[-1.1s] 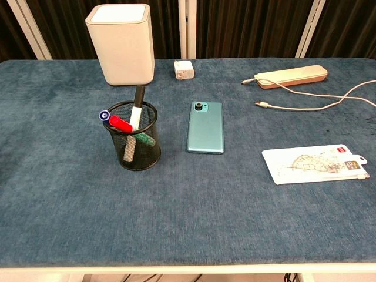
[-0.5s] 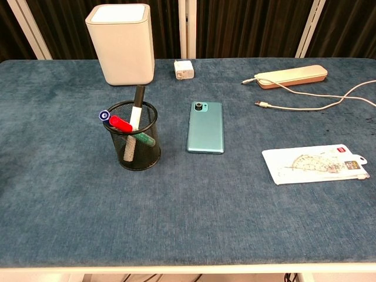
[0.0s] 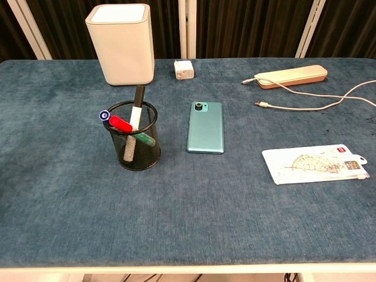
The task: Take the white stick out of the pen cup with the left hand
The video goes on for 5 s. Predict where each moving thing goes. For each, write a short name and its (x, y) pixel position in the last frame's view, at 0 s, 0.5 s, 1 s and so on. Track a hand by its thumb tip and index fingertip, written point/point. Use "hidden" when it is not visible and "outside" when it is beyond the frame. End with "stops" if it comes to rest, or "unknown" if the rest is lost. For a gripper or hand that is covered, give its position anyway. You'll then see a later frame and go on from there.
white marker with black cap: (135, 123) (135, 123) (135, 123) (135, 123) (134, 123) (134, 123) (136, 124) (136, 121) (142, 107) (144, 45) (111, 23)
five-fingered robot hand: outside outside (103, 71)/(140, 32) (133, 95)/(165, 75) (131, 109)/(152, 98) (135, 106)/(149, 98) (140, 106)/(152, 99) (143, 107)/(148, 100) (147, 92)/(149, 88) (147, 31)/(145, 23) outside

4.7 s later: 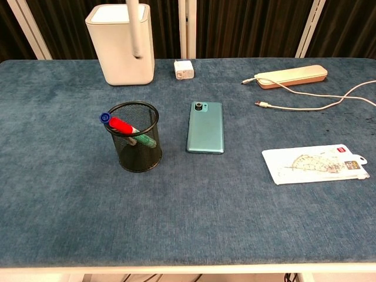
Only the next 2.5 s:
white marker with black cap: (134, 23) (96, 22) (54, 40) (79, 97) (89, 96) (88, 92)
five-fingered robot hand: outside outside (67, 34)/(62, 28) (70, 67)/(97, 41) (67, 53)/(88, 6) outside

